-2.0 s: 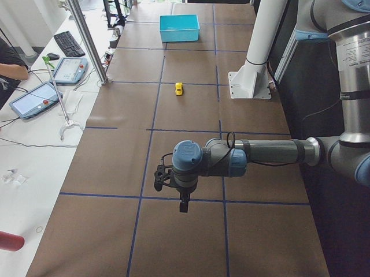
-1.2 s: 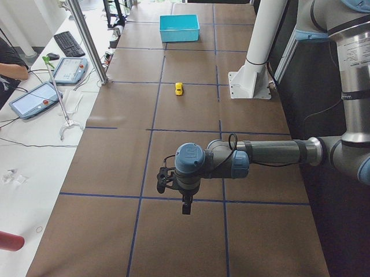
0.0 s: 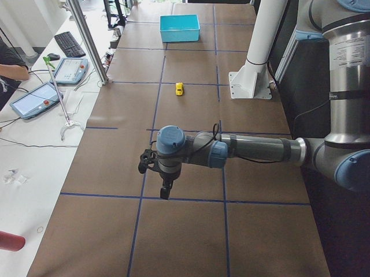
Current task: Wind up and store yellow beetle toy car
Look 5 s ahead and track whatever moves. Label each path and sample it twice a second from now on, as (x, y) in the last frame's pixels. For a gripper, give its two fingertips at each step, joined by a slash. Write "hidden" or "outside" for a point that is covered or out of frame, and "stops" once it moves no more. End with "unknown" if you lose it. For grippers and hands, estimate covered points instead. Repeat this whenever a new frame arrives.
robot's left gripper: (167, 196)/(173, 176) (143, 149)/(155, 136) (150, 109)/(164, 102) (163, 89)/(177, 85) (170, 81)/(184, 79) (177, 84)/(190, 84) (177, 84)/(190, 84) (173, 82)/(186, 83) stops

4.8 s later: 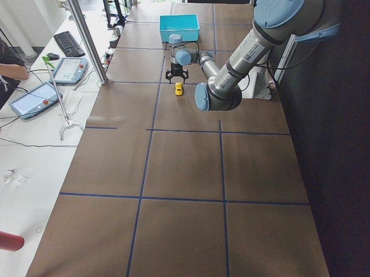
yellow beetle toy car: (179, 89) (179, 89) (179, 89) (179, 89) (179, 87) (180, 83) (181, 78) (183, 77) (185, 79) (187, 80) (187, 83)
robot's left gripper: (171, 84)/(184, 83) (172, 85)/(184, 84) (173, 85)/(184, 85) (174, 85)/(184, 84) (175, 86)/(183, 86) (176, 84)/(183, 84) (177, 75)/(184, 75) (182, 72)/(188, 73) (183, 74)/(190, 74) (184, 76)/(191, 76) (184, 78)/(191, 78)

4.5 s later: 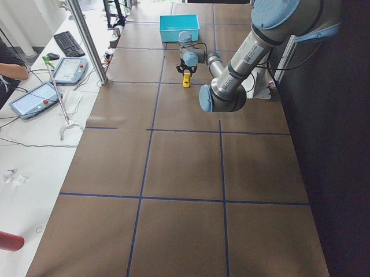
yellow beetle toy car: (187, 80) (187, 83) (188, 86) (188, 88) hidden hidden hidden (198, 43) stops
robot's left gripper: (184, 76)/(191, 76) (184, 78)/(191, 78) (185, 82)/(192, 82) (186, 86)/(193, 86) (185, 90)/(192, 91) (183, 94)/(192, 94) (174, 104)/(188, 105) (170, 122)/(185, 120) (165, 135)/(180, 130) (157, 157)/(172, 148) (158, 181)/(170, 165)

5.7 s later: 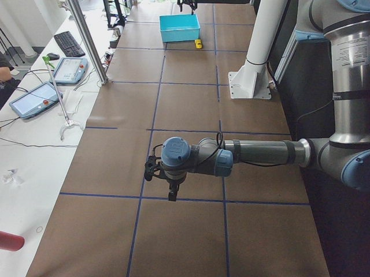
yellow beetle toy car: (198, 43) (198, 43) (198, 43) (198, 43) (198, 43) (199, 43) (200, 43) (200, 43) (200, 40) (199, 27) (193, 23)
robot's left gripper: (174, 196)/(178, 175) (176, 197)/(178, 176) (179, 203)/(179, 182) (178, 204)/(179, 182) (185, 207)/(184, 185) (186, 208)/(186, 186) (195, 207)/(193, 185) (188, 204)/(187, 182) (184, 202)/(183, 181) stops
robot's right gripper: (192, 15)/(181, 13) (197, 27)/(186, 27) (204, 32)/(193, 33) (205, 35)/(194, 35) (205, 40)/(194, 40) (205, 41)/(194, 41) (206, 42)/(195, 43) (203, 44)/(197, 44) (202, 41)/(197, 41) (201, 27)/(195, 27) (193, 12)/(188, 12)

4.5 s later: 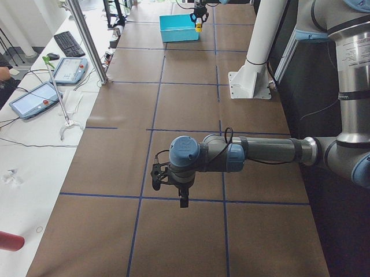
yellow beetle toy car: (199, 27) (193, 23) (187, 19) (184, 20) (183, 24) (182, 28) hidden hidden hidden hidden hidden
robot's right gripper: (201, 27)/(195, 27) (193, 12)/(188, 12) (188, 16)/(183, 15) (186, 24)/(181, 24) (185, 28)/(180, 28) (184, 30)/(179, 30) (185, 29)/(178, 30) (185, 24)/(175, 24) (182, 10)/(173, 7) (180, 1)/outside (184, 0)/outside

